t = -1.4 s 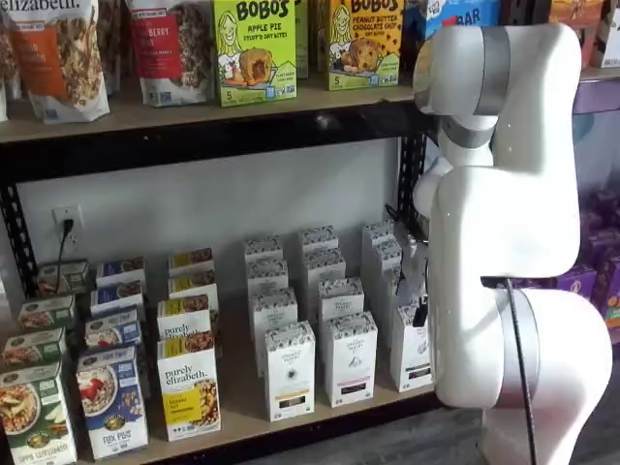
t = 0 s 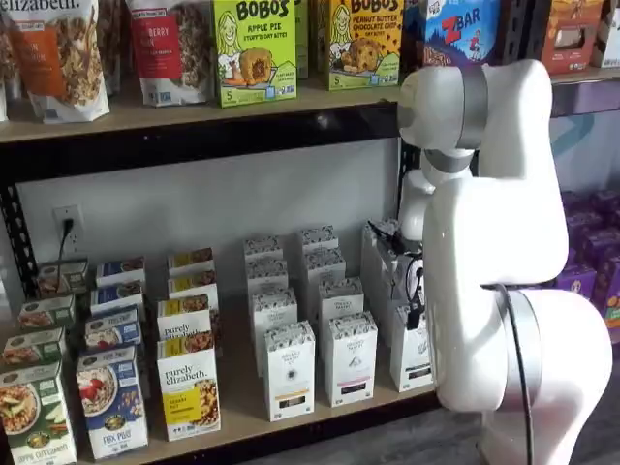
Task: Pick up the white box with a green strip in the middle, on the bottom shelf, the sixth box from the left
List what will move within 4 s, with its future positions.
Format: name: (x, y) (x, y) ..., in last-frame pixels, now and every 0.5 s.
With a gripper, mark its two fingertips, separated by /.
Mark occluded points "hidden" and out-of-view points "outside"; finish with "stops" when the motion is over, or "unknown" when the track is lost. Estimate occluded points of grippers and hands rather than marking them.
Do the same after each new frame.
white box with green strip: (415, 347) (415, 347) (415, 347) (415, 347) (415, 347) (415, 347) (415, 348) (414, 354) (414, 359)
robot gripper: (412, 329)/(441, 320) (414, 334)/(438, 321) (416, 338)/(435, 323) (418, 342)/(432, 325) (417, 342)/(432, 326) (417, 341)/(432, 328) (417, 341)/(432, 329) (417, 345)/(433, 334) (417, 348)/(434, 338)

